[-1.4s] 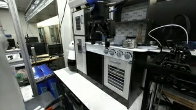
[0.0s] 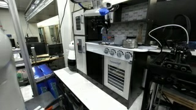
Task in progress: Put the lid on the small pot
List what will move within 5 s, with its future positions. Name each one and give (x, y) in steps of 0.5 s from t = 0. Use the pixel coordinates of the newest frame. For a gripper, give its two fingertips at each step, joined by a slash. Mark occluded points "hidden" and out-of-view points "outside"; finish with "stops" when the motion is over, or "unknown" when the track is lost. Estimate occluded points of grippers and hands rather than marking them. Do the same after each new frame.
black two-finger gripper: (94, 31)/(107, 34) (96, 32)/(108, 34) (97, 32)/(109, 34) (98, 32)/(109, 34) (99, 36)/(109, 37) (99, 38)/(109, 40) (98, 39)/(108, 40) (98, 39)/(108, 40) (99, 40)/(108, 41) (101, 41)/(107, 42) (103, 41)/(105, 41)

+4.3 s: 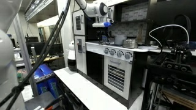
small steel pot lid: (104, 43) (104, 43) (103, 40) (103, 36) (102, 32) (107, 28) (121, 27) (127, 28) (128, 30) (129, 33) (129, 35)
black two-finger gripper: (100, 41)/(108, 42) (103, 42)/(105, 42) (102, 38)/(104, 38) (101, 34)/(103, 35) (100, 30)/(102, 31) (105, 27)/(107, 27) (120, 25)/(122, 26) (126, 27)/(128, 27) (127, 28)/(129, 29) (128, 32)/(130, 32) (128, 34)/(130, 34)

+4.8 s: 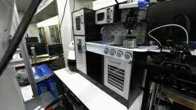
small steel pot lid: (129, 35) (129, 36) (129, 38) stops
black two-finger gripper: (128, 34)/(130, 34) (128, 35)/(130, 35) (129, 36)/(130, 37) stops

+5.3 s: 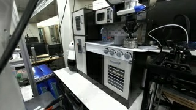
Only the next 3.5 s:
black two-finger gripper: (130, 37)/(131, 37) (130, 38)/(131, 38) (129, 38)/(131, 38) (126, 37)/(134, 38) (123, 32)/(136, 32) (114, 22)/(127, 21) (98, 16)/(111, 15) (88, 14)/(101, 14)

